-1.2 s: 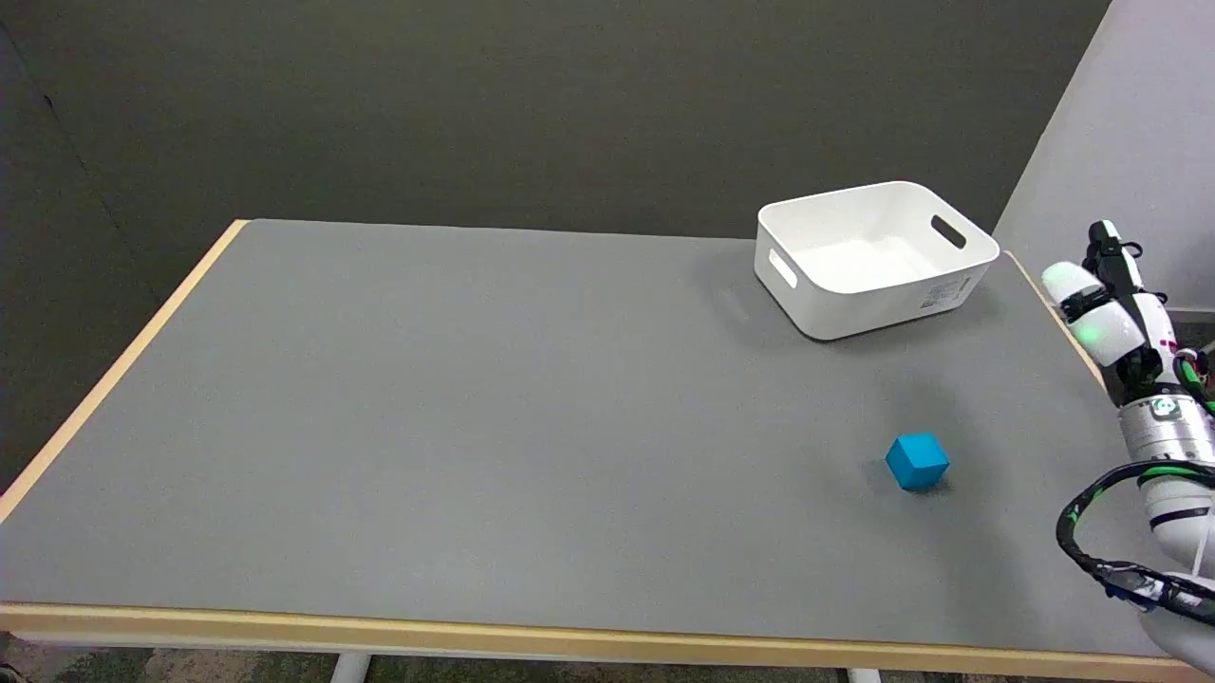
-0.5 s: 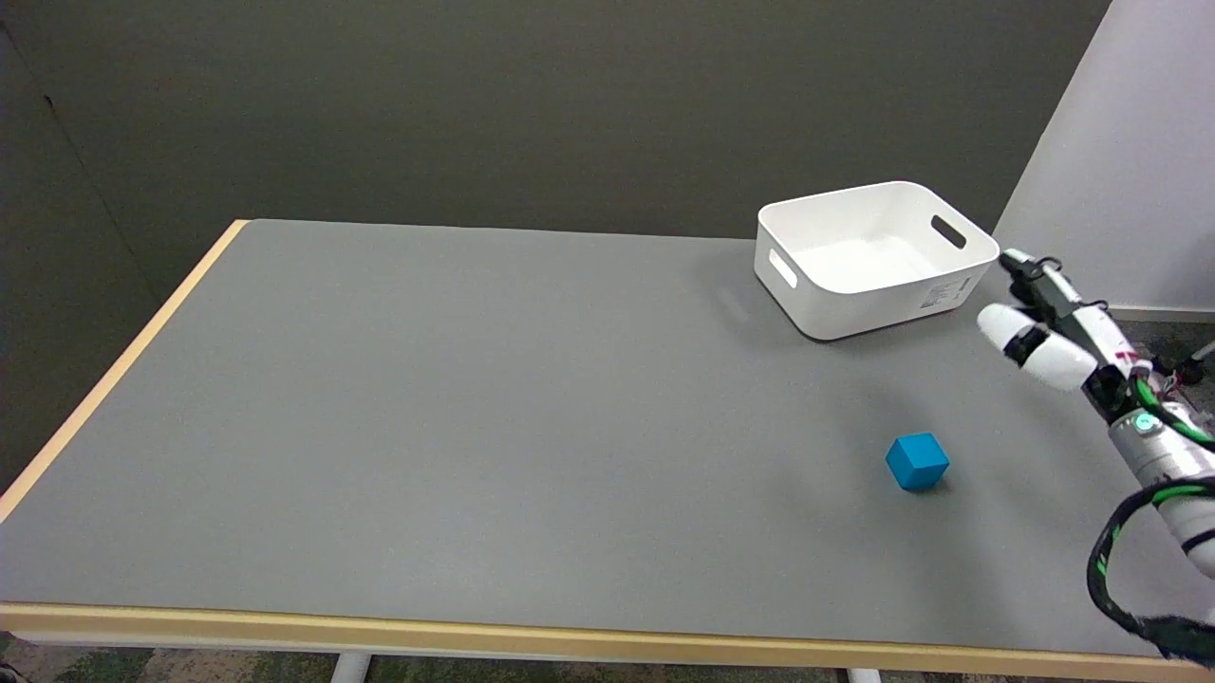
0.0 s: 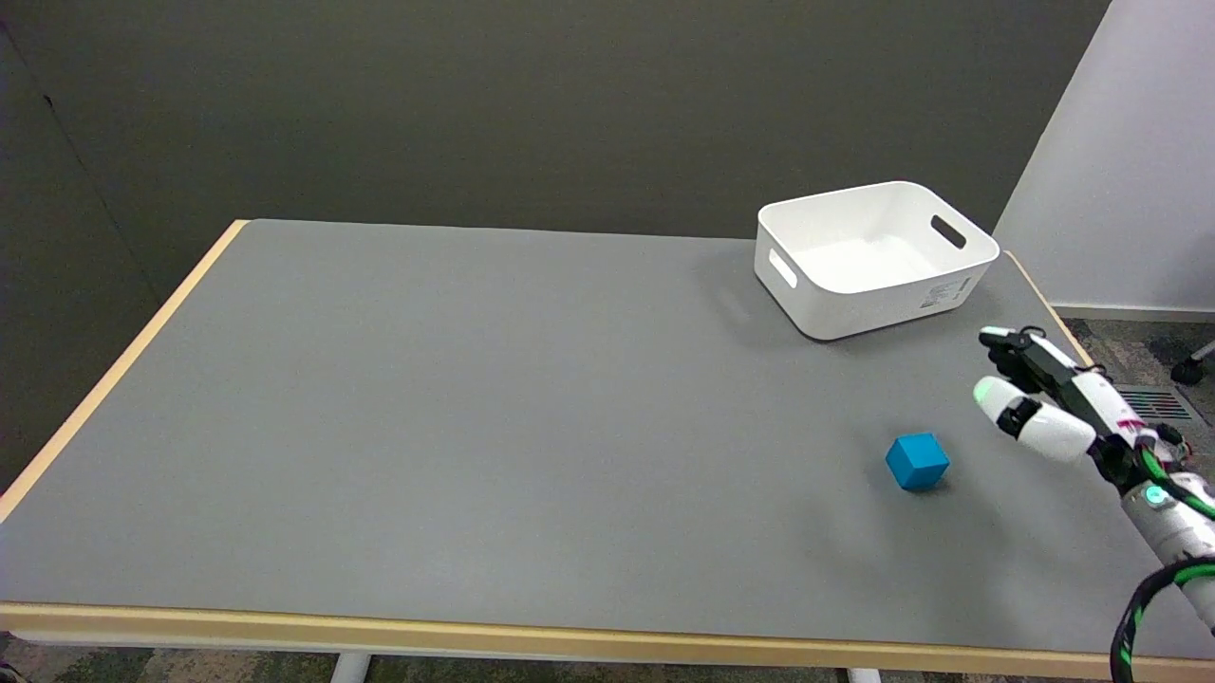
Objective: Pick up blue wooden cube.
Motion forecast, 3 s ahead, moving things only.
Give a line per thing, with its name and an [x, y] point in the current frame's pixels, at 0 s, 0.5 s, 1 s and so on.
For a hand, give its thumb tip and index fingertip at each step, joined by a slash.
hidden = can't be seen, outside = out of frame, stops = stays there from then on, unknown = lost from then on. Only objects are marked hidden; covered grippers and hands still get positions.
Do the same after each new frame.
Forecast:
five-fingered robot hand: [980, 385]/[981, 334] [967, 434]/[969, 379] [934, 440]/[934, 378] [916, 456]/[912, 389] [897, 471]/[891, 401] [881, 484]/[875, 415] [873, 487]/[886, 441]

